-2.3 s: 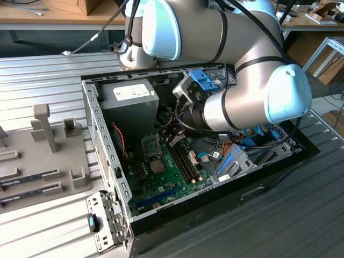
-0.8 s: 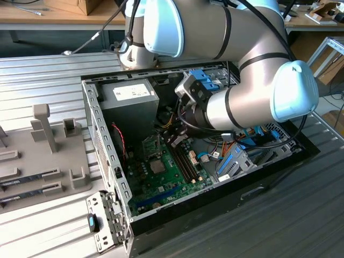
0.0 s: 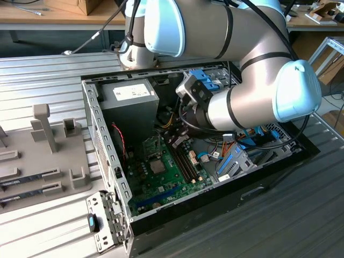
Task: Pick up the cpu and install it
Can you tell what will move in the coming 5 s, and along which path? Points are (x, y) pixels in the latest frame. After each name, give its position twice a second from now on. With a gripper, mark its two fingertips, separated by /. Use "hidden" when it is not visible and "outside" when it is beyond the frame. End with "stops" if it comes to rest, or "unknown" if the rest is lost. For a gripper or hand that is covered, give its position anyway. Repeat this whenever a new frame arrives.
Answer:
gripper: (163, 133)/(163, 134) (164, 135)/(164, 135) (165, 135)/(164, 135) (165, 135)/(165, 135) (165, 135)/(165, 135) (165, 135)/(165, 135) (165, 135)/(165, 135) (166, 133)/(166, 133) (164, 128)/(164, 128) (163, 124)/(163, 124) (165, 127)/(165, 127)

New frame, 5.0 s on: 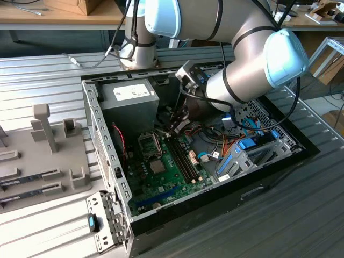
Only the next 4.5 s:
gripper: (165, 127)/(165, 127) (167, 133)/(167, 133) (168, 135)/(168, 135) (168, 135)/(168, 135) (172, 136)/(172, 136) (173, 137)/(172, 137) (169, 136)/(169, 136) (165, 135)/(165, 135) (162, 135)/(161, 135) (159, 134)/(159, 134)

